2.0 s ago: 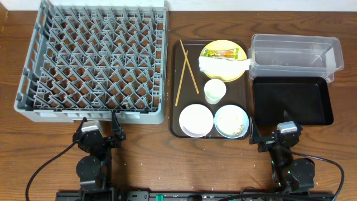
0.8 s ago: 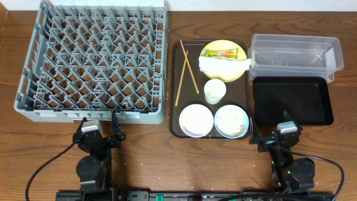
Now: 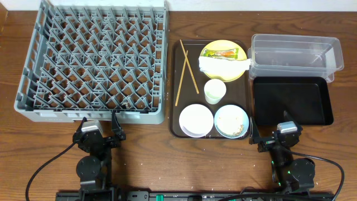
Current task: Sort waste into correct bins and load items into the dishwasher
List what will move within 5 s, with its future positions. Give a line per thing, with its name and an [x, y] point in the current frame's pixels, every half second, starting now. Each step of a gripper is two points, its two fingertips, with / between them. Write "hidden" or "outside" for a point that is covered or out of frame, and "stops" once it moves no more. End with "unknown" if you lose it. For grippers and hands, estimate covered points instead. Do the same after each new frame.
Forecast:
white paper napkin: [224, 65] [224, 65] [224, 65] [224, 65] [224, 65] [224, 65] [224, 65] [224, 65] [225, 65] [227, 60] [237, 34]
robot's right gripper: [252, 117]/[282, 112] [252, 117]/[282, 112] [253, 117]/[283, 111] [251, 117]/[282, 109] [256, 76]/[292, 66] [243, 26]/[272, 12] [234, 40]/[254, 27] [222, 60]/[236, 45] [220, 70]/[232, 56] [226, 64]/[226, 64] [232, 35]/[232, 35]

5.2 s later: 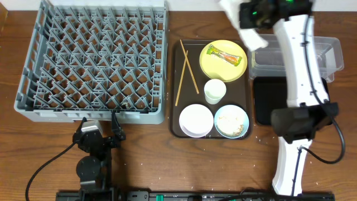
white paper napkin: [242, 23] [284, 39] [289, 59] [286, 61] stops
green and orange snack wrapper: [224, 55] [224, 55] [224, 55] [224, 55] [224, 55] [224, 55] [226, 59] [237, 55] [274, 37] [273, 54] [271, 70]
robot's right gripper: [248, 20]/[248, 20] [300, 42]/[300, 42] [295, 38]/[298, 50] [253, 7]/[276, 8] [214, 28]/[236, 16] [213, 56]/[227, 46] [216, 60]/[224, 55] [224, 54]/[224, 54] [288, 28]/[290, 29] [289, 38]/[304, 59] [262, 38]/[287, 47]

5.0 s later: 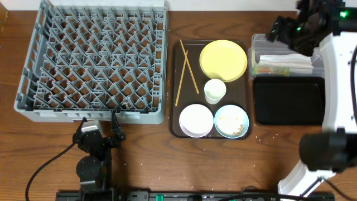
light blue bowl: [231, 121] [231, 121] [231, 121] [231, 121] [231, 121] [231, 121] [231, 121] [232, 121] [233, 121] [256, 108] [278, 95]
rice and food scraps: [230, 123] [230, 123] [230, 123] [230, 123] [230, 123] hidden hidden hidden [233, 122] [256, 111] [281, 101]
robot's right gripper: [262, 38]/[287, 47] [215, 82]/[240, 81] [211, 86]/[235, 86] [210, 121]/[226, 115] [211, 131]/[226, 122] [216, 135]/[223, 130] [219, 131]/[220, 131] [221, 135]/[225, 133] [225, 132]/[225, 132] [235, 108]/[235, 108] [277, 87]/[277, 87]

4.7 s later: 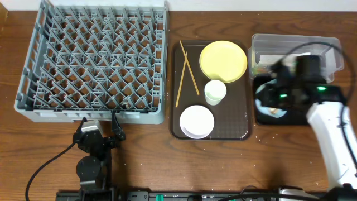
light blue bowl: [272, 100] [283, 91] [292, 87] [295, 87] [298, 87] [292, 88] [282, 98] [262, 105] [242, 112] [237, 115] [235, 116]
rice and food scraps: [272, 103] [286, 99] [294, 104] [296, 106] stops
robot's right gripper: [256, 97]/[256, 97] [277, 83]/[277, 83] [295, 77]/[295, 77] [304, 77]/[304, 77] [305, 75]/[305, 75] [298, 76]/[298, 76] [272, 89]/[272, 89] [228, 108]/[228, 108] [221, 117]/[221, 117] [220, 119]/[220, 119] [215, 117]/[226, 115]

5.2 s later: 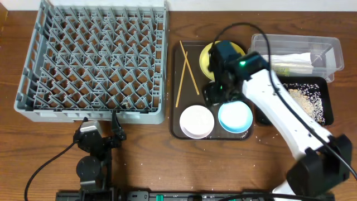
white cup: hidden [215, 92] [214, 84] [206, 69] [188, 72] [169, 75] [159, 76] [160, 73] [159, 67] [150, 79] [144, 94]
robot's left gripper: [88, 119]/[113, 113] [88, 94]/[114, 86] [118, 93]/[138, 85] [140, 75]/[153, 68] [159, 78]/[160, 72] [160, 79]/[160, 73] [159, 79]/[160, 72] [159, 77]/[160, 73] [153, 70]/[157, 64] [139, 83]/[154, 76] [132, 97]/[149, 94]
robot's right gripper: [206, 101]/[228, 97] [218, 81]/[235, 81] [223, 89]/[223, 89] [222, 52]/[222, 52] [186, 53]/[186, 53] [169, 69]/[169, 69] [162, 74]/[162, 74] [161, 73]/[166, 72] [201, 62]/[213, 64] [219, 65]/[236, 65] [219, 67]/[236, 67]

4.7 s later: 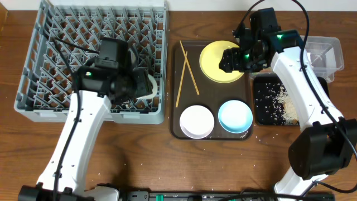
white cup: [145, 87] [143, 99] [144, 100] [146, 101] [147, 102] [147, 102] [147, 102] [147, 102] [147, 102] [147, 102] hidden
robot's left gripper: [132, 92]/[149, 88] [133, 101]/[150, 98] [131, 101]/[156, 97] [96, 93]/[129, 87] [83, 104]/[118, 96] [86, 102]/[121, 94] [91, 91]/[125, 83] [122, 92]/[153, 86] [140, 91]/[170, 87] [149, 98]/[179, 96] [165, 117]/[192, 121]
robot's right gripper: [220, 66]/[237, 66] [219, 68]/[236, 68] [219, 68]/[236, 68] [219, 69]/[236, 68] [214, 71]/[231, 70] [219, 70]/[238, 69] [282, 45]/[310, 57] [324, 50]/[346, 74] stops

